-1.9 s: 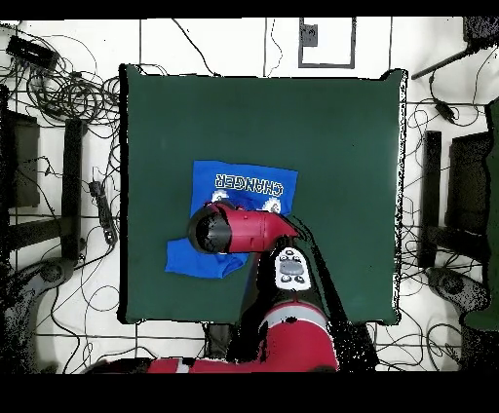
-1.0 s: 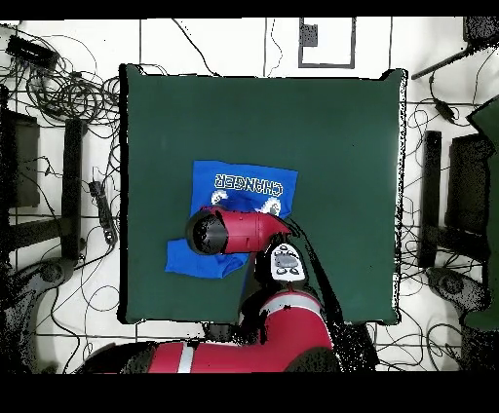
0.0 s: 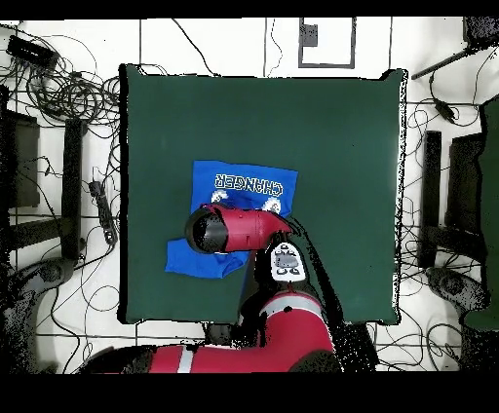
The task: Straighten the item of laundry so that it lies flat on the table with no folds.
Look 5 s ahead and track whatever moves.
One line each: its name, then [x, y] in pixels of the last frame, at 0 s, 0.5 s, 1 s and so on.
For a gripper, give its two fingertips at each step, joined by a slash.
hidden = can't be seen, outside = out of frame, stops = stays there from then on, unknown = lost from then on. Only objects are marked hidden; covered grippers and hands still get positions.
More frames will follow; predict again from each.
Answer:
gripper: [217, 208]/[231, 210] [219, 206]/[234, 208] [224, 205]/[239, 207] [226, 205]/[234, 206] [230, 205]/[230, 205] [231, 205]/[231, 205] [233, 202]/[233, 202] [233, 201]/[235, 201] [227, 200]/[242, 202] [227, 201]/[241, 202] [222, 205]/[237, 207]

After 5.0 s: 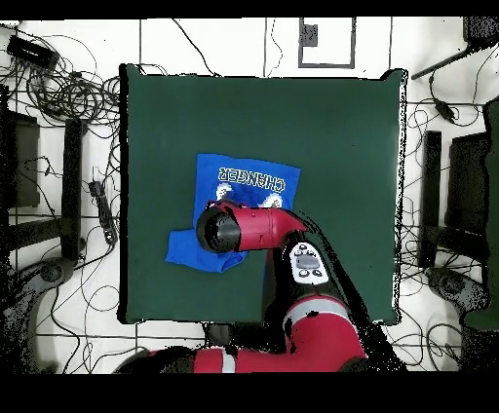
gripper: [222, 205]/[237, 207] [220, 210]/[235, 211] [227, 211]/[227, 211] [224, 211]/[230, 211] [219, 210]/[234, 211] stops

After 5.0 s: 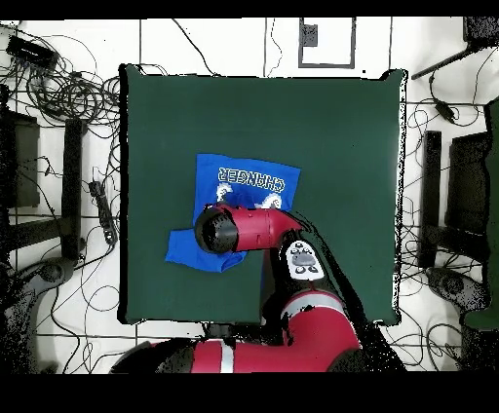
gripper: [220, 207]/[234, 209] [220, 207]/[234, 208] [226, 207]/[228, 207] [227, 207]/[227, 207] [227, 207]/[227, 207] [231, 203]/[231, 203] [232, 201]/[232, 201] [225, 200]/[240, 201] [225, 200]/[240, 201] [225, 199]/[240, 200] [227, 187]/[242, 189]

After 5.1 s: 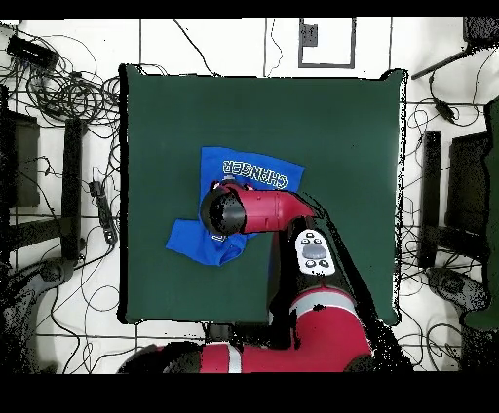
gripper: [227, 183]/[242, 185] [227, 184]/[242, 186] [228, 186]/[242, 187] [231, 187]/[245, 189] [237, 188]/[251, 189] [239, 182]/[254, 184] [239, 179]/[254, 181] [238, 181]/[253, 183] stops

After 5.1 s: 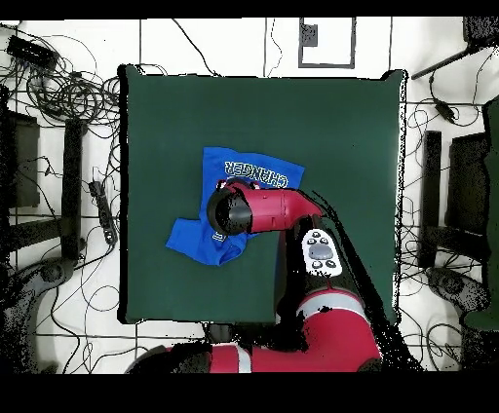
gripper: [234, 182]/[249, 183] [234, 182]/[249, 184] [235, 182]/[250, 184] [235, 182]/[250, 184] [237, 182]/[252, 183] [240, 183]/[255, 184] [241, 183]/[256, 184] [246, 186]/[261, 186] [245, 196]/[260, 196] [242, 205]/[257, 205] [243, 215]/[258, 215]

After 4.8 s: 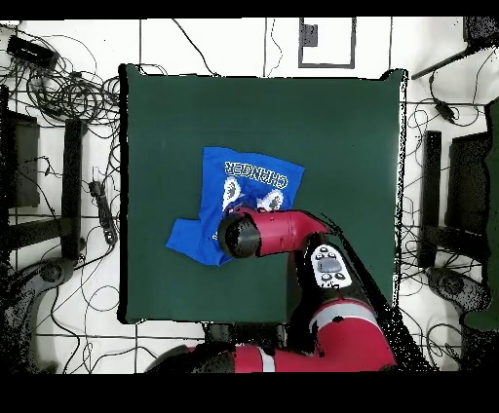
gripper: [241, 211]/[256, 211] [252, 219]/[266, 219] [268, 221]/[283, 222] [262, 221]/[277, 221] [252, 218]/[267, 217] [243, 210]/[257, 209] [239, 199]/[254, 199] [237, 190]/[252, 190] [220, 194]/[235, 193] stops

